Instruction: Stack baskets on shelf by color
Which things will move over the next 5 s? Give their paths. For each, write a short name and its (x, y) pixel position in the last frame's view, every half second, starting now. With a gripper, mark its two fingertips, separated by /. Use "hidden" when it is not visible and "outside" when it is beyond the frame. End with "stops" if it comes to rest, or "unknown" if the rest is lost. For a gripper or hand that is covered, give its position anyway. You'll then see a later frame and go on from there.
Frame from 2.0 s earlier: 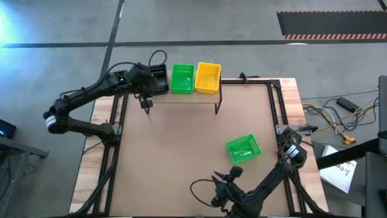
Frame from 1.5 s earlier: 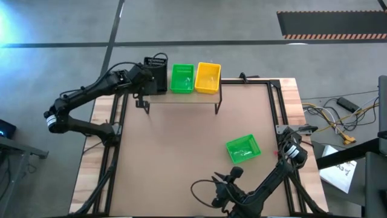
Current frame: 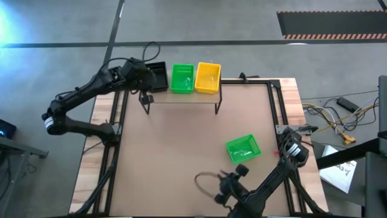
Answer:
green plastic basket: (243, 148) (243, 148) (244, 148) (220, 139) (197, 130) (185, 94) (182, 74) (182, 77) (183, 80) stops
robot's left gripper: (156, 82)/(156, 82) (155, 105)/(156, 105) (159, 126)/(159, 126) (162, 133)/(162, 133) (167, 149)/(167, 150) (171, 157)/(171, 158) (171, 158)/(171, 159) (171, 159)/(171, 160) (171, 159)/(171, 160) (170, 138)/(170, 138) (158, 86)/(158, 86)
robot's right gripper: (217, 174)/(219, 172) (227, 164)/(233, 158) (226, 157)/(232, 152) (230, 157)/(232, 156) (204, 167)/(204, 167) (184, 104)/(184, 104) (184, 86)/(184, 86) (185, 88)/(185, 88) (186, 89)/(187, 85) (192, 96)/(193, 92) (201, 105)/(201, 105)

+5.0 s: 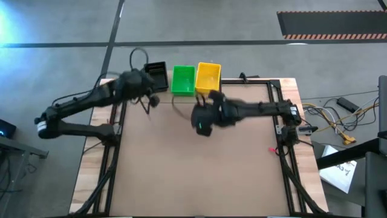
robot's left gripper: (158, 84)/(158, 84) (165, 81)/(165, 81) (169, 86)/(169, 87) (158, 92)/(158, 92) (152, 106)/(152, 106) (155, 111)/(155, 111) (150, 112)/(150, 112) (151, 117)/(151, 117) (152, 121)/(152, 121) stops
robot's right gripper: (202, 107)/(202, 107) (211, 144)/(211, 144) (215, 153)/(215, 153) (221, 147)/(221, 147) (225, 142)/(225, 142) (233, 128)/(233, 128) (239, 134)/(239, 134) (240, 136)/(240, 136) (240, 136)/(240, 136) (239, 135)/(239, 135) (241, 133)/(241, 133)

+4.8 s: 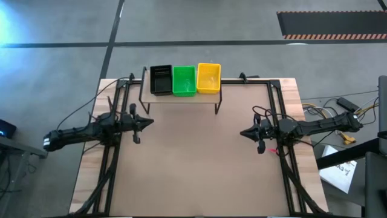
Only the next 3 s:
robot's right gripper: (239, 135)/(239, 135) (243, 129)/(243, 129) stops

